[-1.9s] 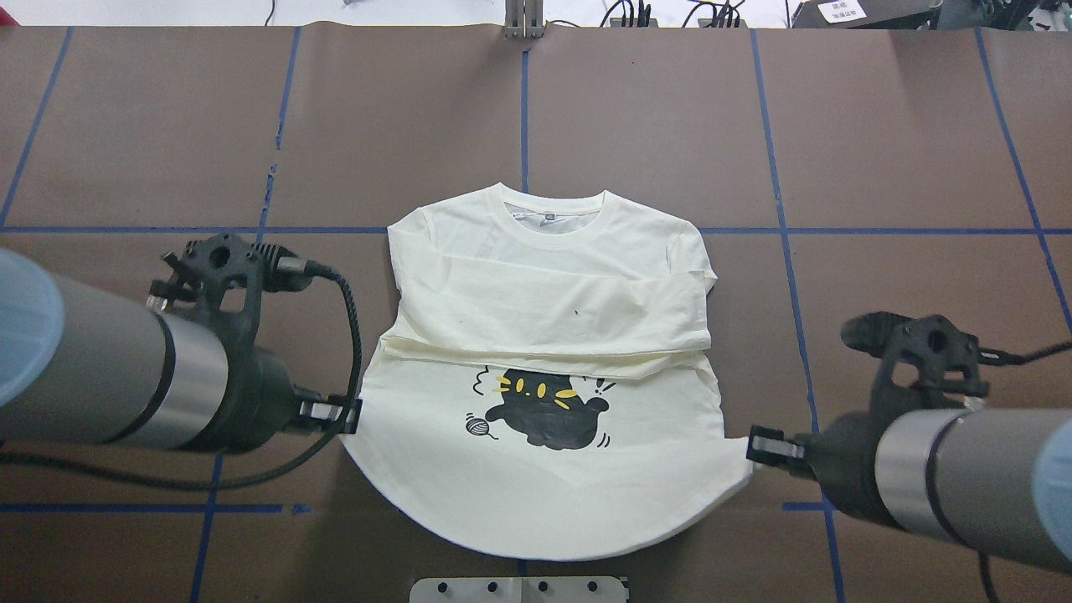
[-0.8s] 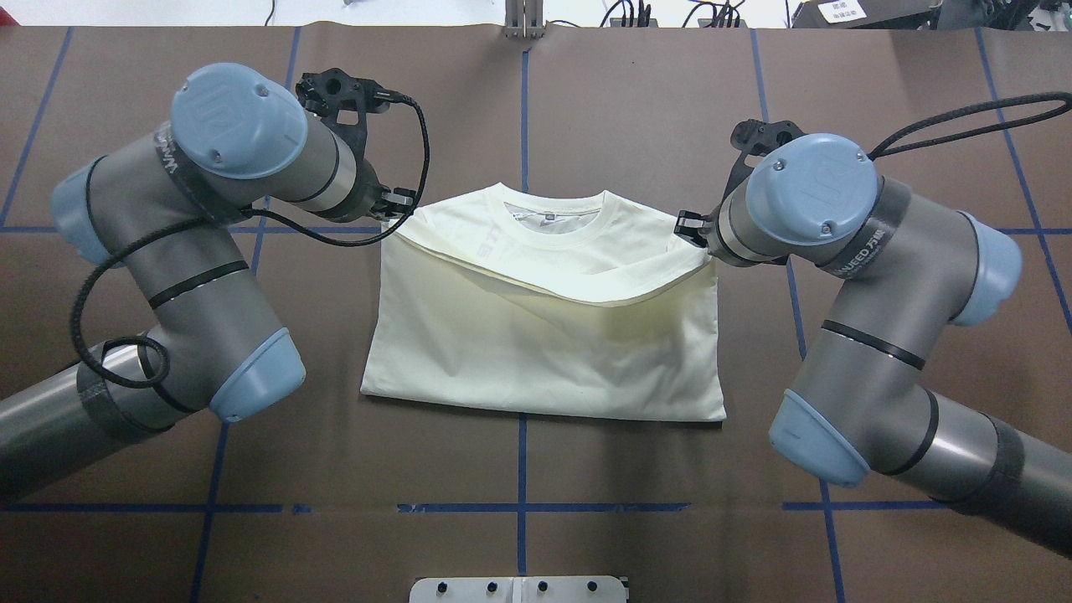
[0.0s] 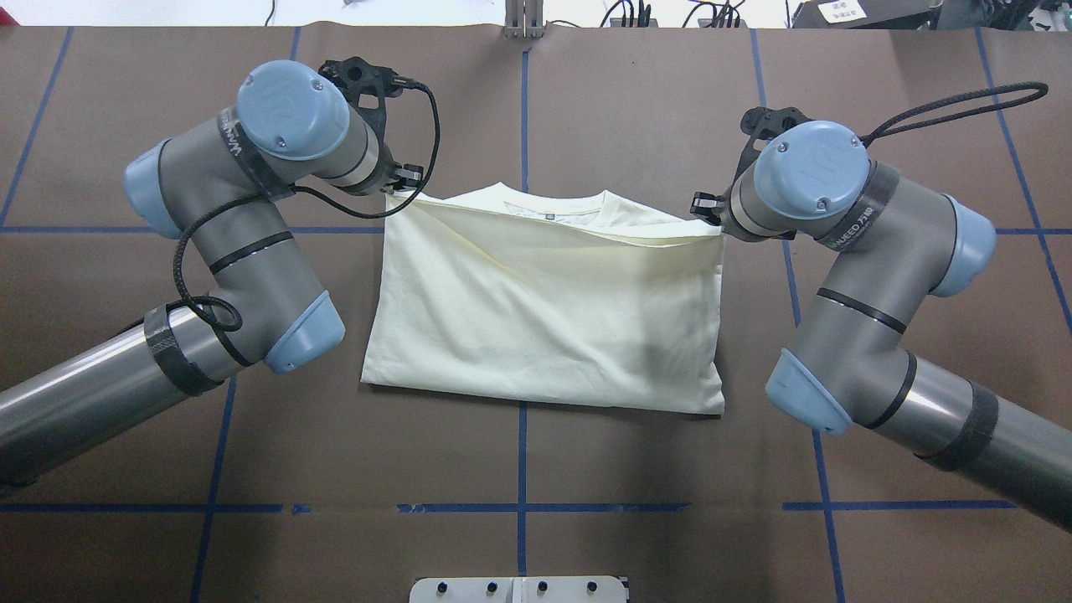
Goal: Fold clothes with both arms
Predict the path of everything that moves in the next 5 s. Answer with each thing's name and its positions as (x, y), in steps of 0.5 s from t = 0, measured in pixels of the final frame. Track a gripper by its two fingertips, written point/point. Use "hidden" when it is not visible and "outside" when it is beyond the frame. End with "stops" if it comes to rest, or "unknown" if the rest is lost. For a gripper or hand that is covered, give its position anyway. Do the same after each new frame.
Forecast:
robot's left gripper: (388, 186)/(390, 187) (388, 195)/(389, 196) (374, 201)/(402, 206) (336, 270)/(394, 283) (353, 367)/(394, 373) (356, 382)/(393, 387) (357, 380)/(393, 385) (354, 368)/(387, 371) (358, 370)/(389, 373) (378, 371)/(387, 372) (377, 361)/(378, 361)
robot's right gripper: (727, 227)/(727, 227) (729, 245)/(730, 245) (722, 229)/(749, 233) (703, 217)/(767, 224) stops

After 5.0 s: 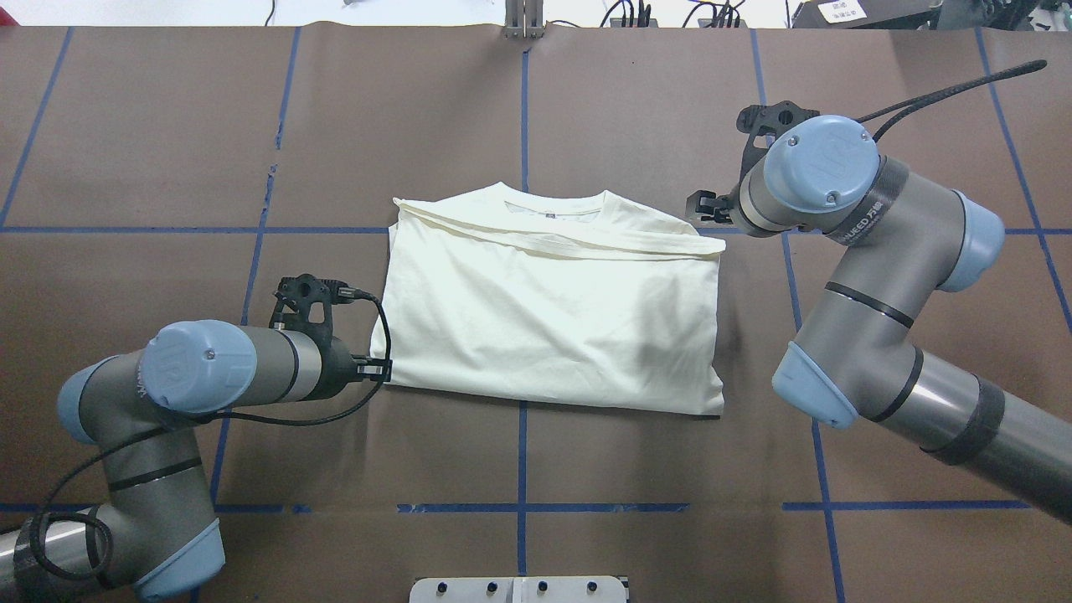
cream T-shirt with cat print: (548, 301) (513, 289) (494, 268) (477, 245) (472, 238) (472, 238) (472, 238) (472, 238) (472, 238) (473, 238) (484, 243)
robot's left gripper: (379, 364)/(380, 364) (331, 276)/(332, 276) (343, 158)/(344, 159) (361, 109)/(367, 110) (295, 88)/(341, 105) (273, 94)/(326, 115) stops
robot's right gripper: (705, 218)/(770, 225) (704, 218)/(769, 225) (702, 217)/(767, 224) (694, 217)/(759, 224) (646, 225)/(707, 238) (594, 242)/(631, 255) (582, 247)/(613, 258) (583, 251)/(610, 260) (579, 258)/(606, 267) (590, 263)/(597, 265) (600, 269)/(601, 270)

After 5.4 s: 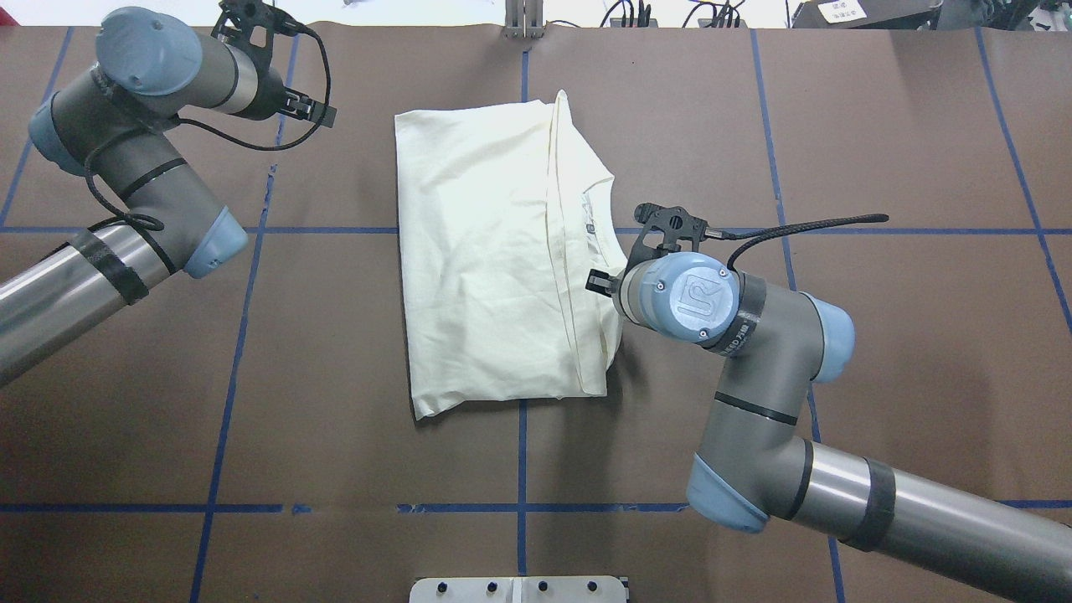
cream T-shirt with cat print: (504, 255) (510, 259) (516, 263) (521, 266) (521, 266) (521, 266) (521, 266) (523, 268) (530, 273) stops
robot's right gripper: (621, 292)/(621, 293) (632, 314)/(635, 315) (600, 337)/(649, 332) (583, 385)/(634, 365) (581, 403)/(617, 385) (578, 408)/(613, 391) (594, 396)/(595, 395) (608, 387)/(609, 387) (655, 396)/(657, 396) (635, 404)/(671, 397) (609, 336)/(673, 331)

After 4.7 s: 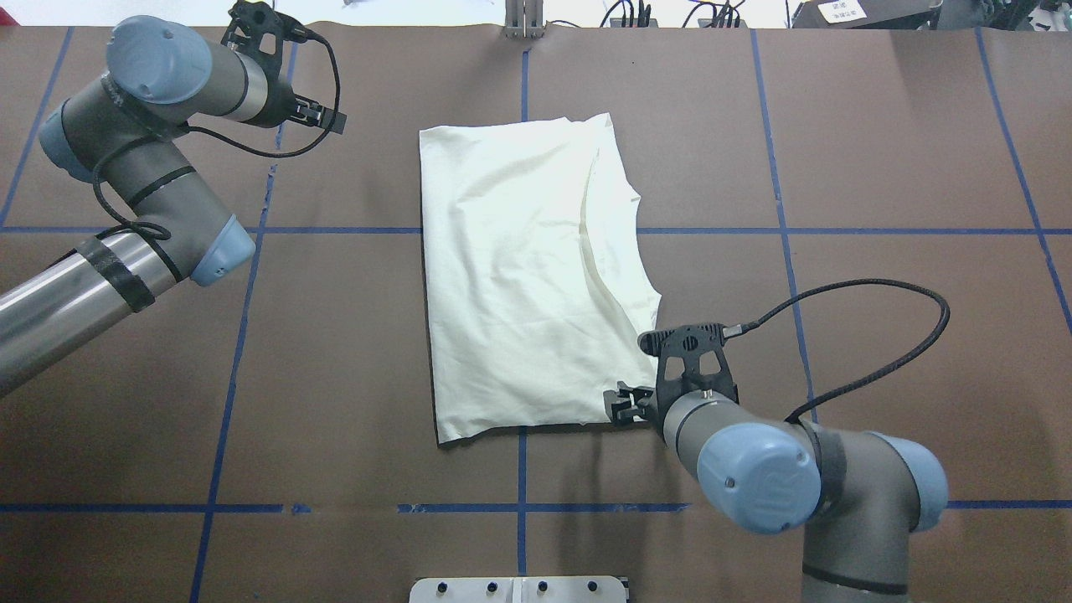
robot's left gripper: (287, 105)/(340, 125) (293, 106)/(346, 125) (294, 107)/(347, 126) (293, 110)/(346, 130) (294, 113)/(347, 133) (312, 125)/(365, 142) (370, 197)/(424, 199) (399, 327)/(452, 318) (419, 409)/(452, 394) (426, 425)/(457, 409) (432, 434)/(466, 418)
robot's right gripper: (625, 389)/(676, 381) (595, 302)/(659, 298) (588, 246)/(647, 240) (591, 246)/(649, 238) (636, 244)/(693, 226) (645, 233)/(704, 215) (619, 239)/(680, 243) (625, 271)/(682, 296) (628, 280)/(683, 310) stops

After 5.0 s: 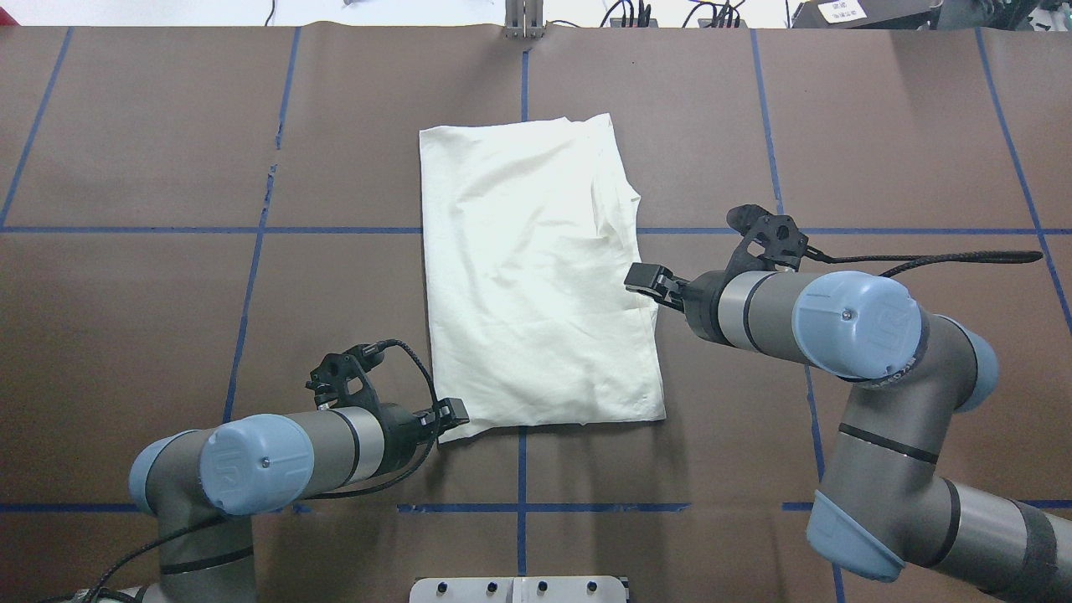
robot's left gripper: (432, 432)/(465, 416) (437, 445)/(472, 428) (441, 441)/(474, 426) (439, 435)/(471, 420) (435, 429)/(470, 414) (435, 431)/(472, 414) (438, 429)/(471, 414) (442, 428)/(468, 416) (442, 429)/(467, 417) (452, 425)/(458, 422) (455, 416)/(455, 416)

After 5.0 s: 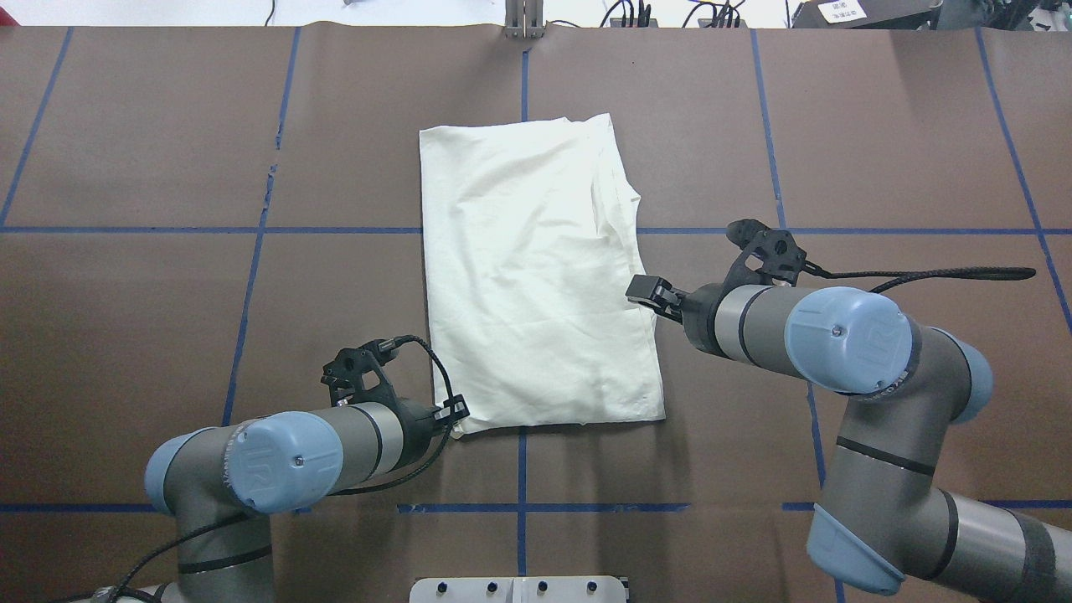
cream T-shirt with cat print: (536, 278) (536, 278) (536, 278) (536, 278) (536, 278) (536, 278) (536, 278) (535, 277) (534, 296) (527, 343) (526, 315)
robot's left gripper: (455, 416)/(455, 416) (457, 413)/(458, 412) (458, 407)/(458, 407) (459, 405)/(459, 405) (460, 406)/(460, 405) (460, 406)/(460, 406) (460, 406)/(460, 406) (461, 407)/(462, 407) (455, 395)/(455, 395) (417, 419)/(417, 419) (421, 332)/(422, 332)
robot's right gripper: (632, 295)/(685, 325) (625, 332)/(664, 368) (608, 369)/(648, 413) (611, 383)/(646, 421) (615, 381)/(650, 418) (617, 375)/(645, 405) (604, 366)/(627, 392) (612, 372)/(614, 374) (614, 368)/(615, 369) (627, 412)/(629, 414) (619, 362)/(621, 363)

